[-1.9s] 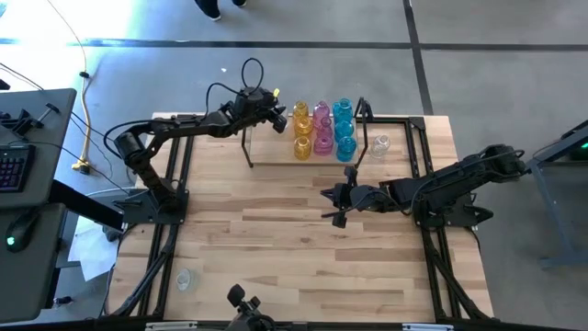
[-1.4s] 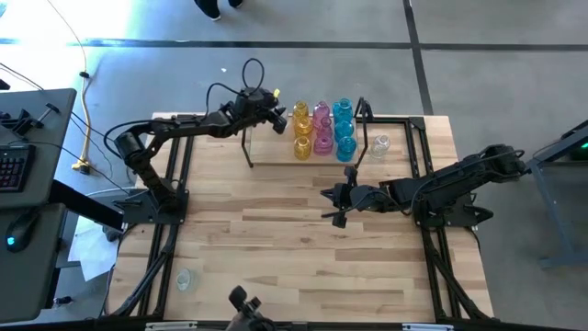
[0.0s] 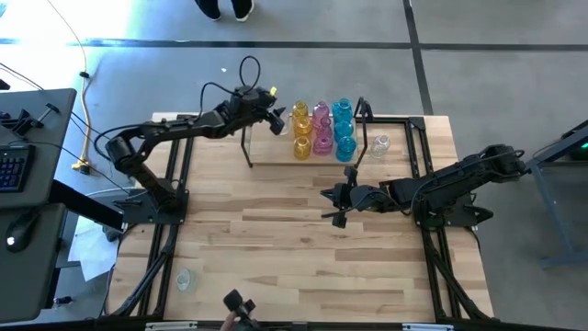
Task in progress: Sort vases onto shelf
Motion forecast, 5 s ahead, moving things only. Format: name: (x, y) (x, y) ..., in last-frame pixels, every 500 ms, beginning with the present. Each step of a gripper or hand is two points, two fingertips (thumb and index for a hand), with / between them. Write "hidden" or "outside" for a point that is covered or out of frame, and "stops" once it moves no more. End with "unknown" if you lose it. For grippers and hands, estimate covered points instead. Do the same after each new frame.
robot's left gripper: (277, 99)/(285, 107) (282, 130)/(283, 133) (284, 131)/(284, 131) (282, 126)/(282, 126) (281, 123)/(281, 123) (281, 123)/(281, 123) (288, 148)/(288, 148) (262, 208)/(262, 208) (236, 234)/(236, 234) (257, 246)/(257, 246) (267, 207)/(267, 207)
robot's right gripper: (320, 193)/(320, 193) (320, 193)/(320, 193) (320, 193)/(320, 193) (320, 193)/(320, 193) (320, 193)/(320, 193) (320, 194)/(320, 194) (320, 194)/(320, 194) (320, 194)/(320, 194) (325, 193)/(325, 193) (345, 181)/(345, 181) (371, 147)/(371, 147)

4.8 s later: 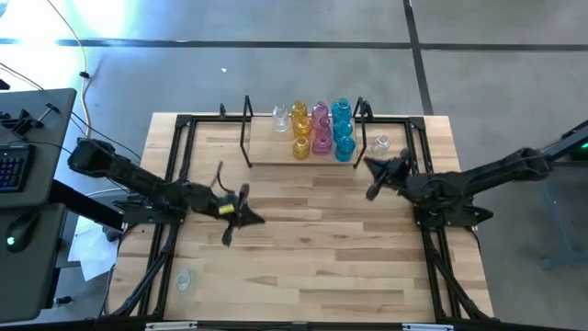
clear glass vase: (379, 147) (379, 147) hidden hidden hidden hidden (366, 190) (331, 195) (297, 191) (280, 181) (277, 181)
robot's left gripper: (266, 224)/(266, 224) (267, 193)/(267, 193) (266, 180)/(266, 180) stops
robot's right gripper: (362, 160)/(362, 160) (378, 141)/(385, 139) (379, 138)/(393, 136) (377, 139)/(389, 138) (380, 138)/(386, 137) (383, 144)/(390, 143) (378, 172)/(384, 169) (324, 204)/(327, 197) (282, 192)/(285, 185) (275, 180)/(278, 173) (273, 180)/(278, 169)

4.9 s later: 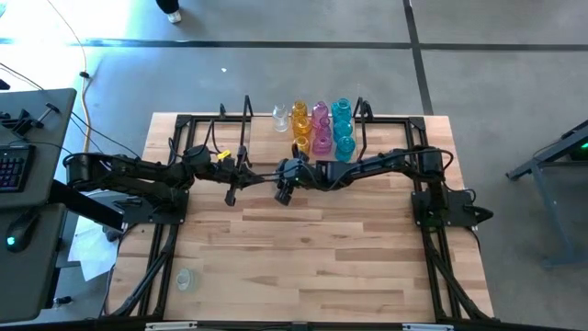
clear glass vase: (277, 181) (277, 181) (277, 181) (277, 181) (277, 181) (277, 181) (277, 181) hidden hidden (273, 147) (277, 144)
hand on the left: outside outside outside outside (168, 28)/(166, 33) (187, 32)/(184, 37) (214, 32)/(210, 39) (217, 37)/(213, 42) stops
hand on the right: outside outside outside outside outside (262, 1)/(266, 3) (275, 4)/(280, 6) stops
robot's left gripper: (265, 181)/(265, 181) (266, 178)/(266, 178) (275, 170)/(275, 170) (271, 170)/(275, 177) (276, 175)/(281, 186) (278, 174)/(279, 184) (278, 176)/(278, 184) (278, 177)/(278, 178) (278, 164)/(278, 165) (272, 140)/(272, 141) (273, 135)/(273, 136)
robot's right gripper: (273, 179)/(277, 171) (271, 177)/(278, 164) (304, 173)/(305, 172) (318, 182)/(319, 181) stops

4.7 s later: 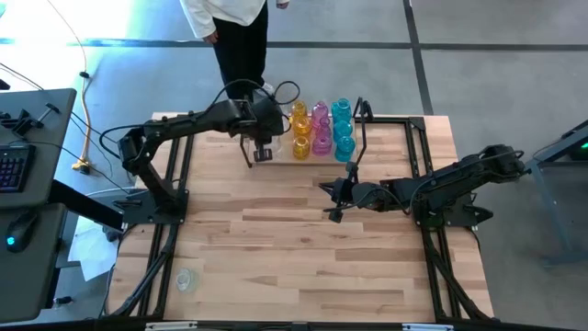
clear glass vase: (273, 145) (279, 143) (281, 137) (281, 136) (280, 135) (280, 134) stops
hand on the left: (217, 38)/(213, 43) (217, 38)/(213, 43) (217, 38)/(213, 43) (217, 38)/(214, 43) (218, 38)/(214, 43) (201, 38)/(197, 43) (183, 38)/(180, 42) (172, 42)/(169, 47) (166, 49)/(162, 55) (186, 55)/(182, 60) (229, 39)/(225, 45)
hand on the right: (277, 6)/(282, 9) (277, 6)/(282, 9) (277, 6)/(282, 9) (277, 6)/(282, 9) (277, 6)/(282, 9) (268, 13)/(273, 16) (258, 19)/(264, 22) (248, 20)/(253, 23) (237, 17)/(242, 20) (251, 10)/(256, 13) (291, 9)/(296, 12)
robot's left gripper: (270, 136)/(270, 137) (277, 134)/(277, 134) (279, 128)/(279, 128) (279, 127)/(279, 127) (279, 126)/(279, 127) (279, 126)/(279, 127) (279, 126)/(279, 127) (280, 127)/(280, 128) (280, 126)/(280, 129) (279, 124)/(280, 129) (285, 120)/(286, 126)

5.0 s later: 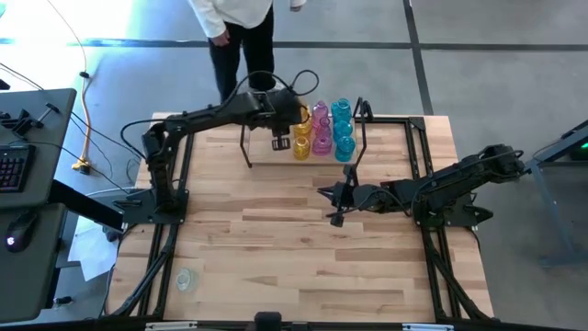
clear glass vase: (186, 280) (186, 280) (186, 280) (186, 280) (186, 280) hidden hidden hidden hidden (242, 229) (266, 180)
hand on the left: (229, 39)/(225, 45) (235, 54)/(231, 59) outside outside outside outside outside outside (164, 53)/(163, 62) (147, 59)/(142, 67) (259, 66)/(259, 73)
hand on the right: (291, 9)/(296, 12) (294, 11)/(299, 14) outside outside outside outside outside outside (324, 17)/(334, 26) outside (330, 51)/(331, 63)
robot's left gripper: (285, 120)/(286, 126) (288, 147)/(288, 147) (274, 203)/(274, 203) (240, 244)/(240, 244) (196, 269)/(196, 271) (183, 272)/(181, 280) (183, 269)/(182, 277) (183, 273)/(183, 276) (200, 262)/(200, 263) (235, 223)/(235, 224) (259, 174)/(259, 174)
robot's right gripper: (317, 191)/(317, 190) (313, 195)/(313, 194) (308, 204)/(308, 204) (304, 209)/(304, 209) stops

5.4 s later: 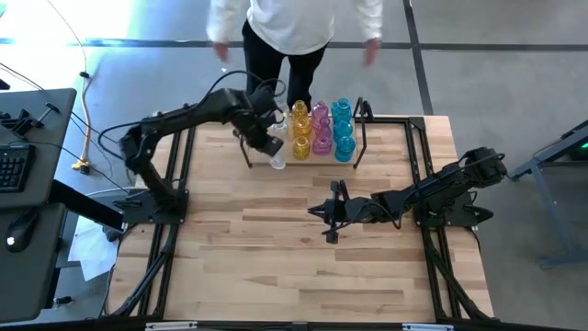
clear glass vase: (276, 159) (275, 163) (272, 183) (270, 197) (267, 199) (266, 198) (266, 196) hidden hidden hidden hidden
hand on the left: (227, 53)/(224, 61) (235, 48)/(232, 55) (230, 63)/(227, 68) (227, 74)/(224, 78) (227, 77)/(224, 81) (235, 72)/(231, 76) (252, 57)/(249, 62) (267, 41)/(264, 48) (271, 41)/(268, 47) stops
hand on the right: (366, 55)/(367, 66) (352, 61)/(352, 73) (324, 55)/(328, 63) (304, 47)/(309, 51) (296, 44)/(302, 47) (304, 46)/(310, 51) (328, 39)/(334, 42) (347, 33)/(352, 39) (342, 33)/(347, 39) (347, 31)/(351, 36) (347, 32)/(352, 38)
robot's left gripper: (268, 153)/(269, 153) (269, 155)/(270, 155) (270, 189)/(270, 189) (270, 193)/(269, 193) (268, 193)/(267, 195) (267, 186)/(263, 191) (260, 187)/(261, 194) (258, 184)/(264, 196) (257, 187)/(263, 199) stops

